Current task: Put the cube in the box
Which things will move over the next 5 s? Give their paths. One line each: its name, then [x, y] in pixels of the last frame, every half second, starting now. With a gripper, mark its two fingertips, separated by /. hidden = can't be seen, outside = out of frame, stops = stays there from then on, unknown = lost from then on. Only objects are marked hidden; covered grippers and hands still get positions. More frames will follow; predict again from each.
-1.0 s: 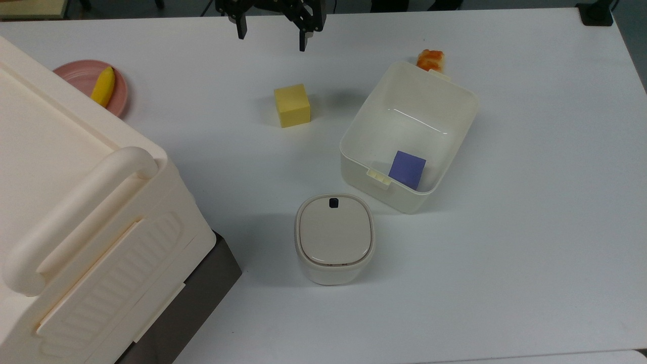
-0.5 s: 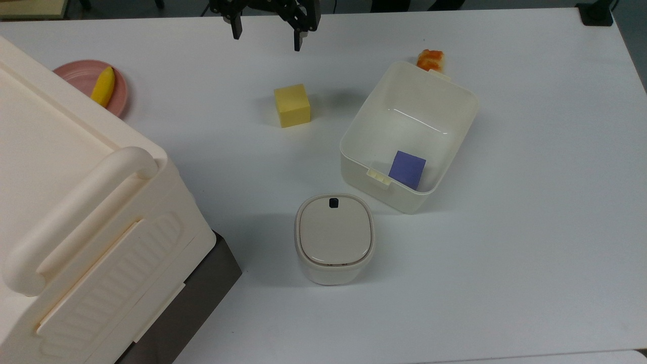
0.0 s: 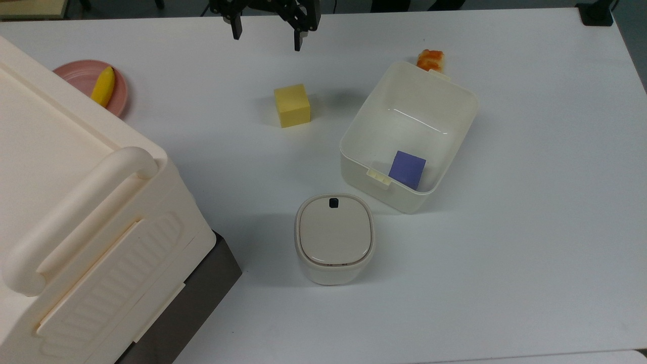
yellow cube: [292, 105] [292, 105] [292, 105] [292, 105] [292, 105] [293, 108] [297, 117] [343, 113] [398, 102] [385, 126] [414, 128]
gripper: [239, 37]/[294, 47] [263, 47]/[314, 46] [276, 60]/[321, 52] [276, 88]/[316, 80] [273, 96]/[313, 87] [278, 104]/[306, 98] [281, 113]/[309, 109] [323, 108]/[356, 107] [381, 97]/[414, 93] [382, 98]/[429, 90] [373, 92]/[423, 85]

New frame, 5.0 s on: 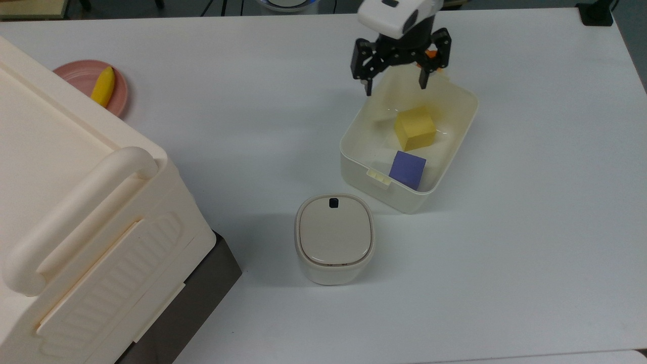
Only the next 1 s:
gripper: [369, 90]/[420, 84] [237, 32]/[295, 42] [216, 26]/[272, 37]

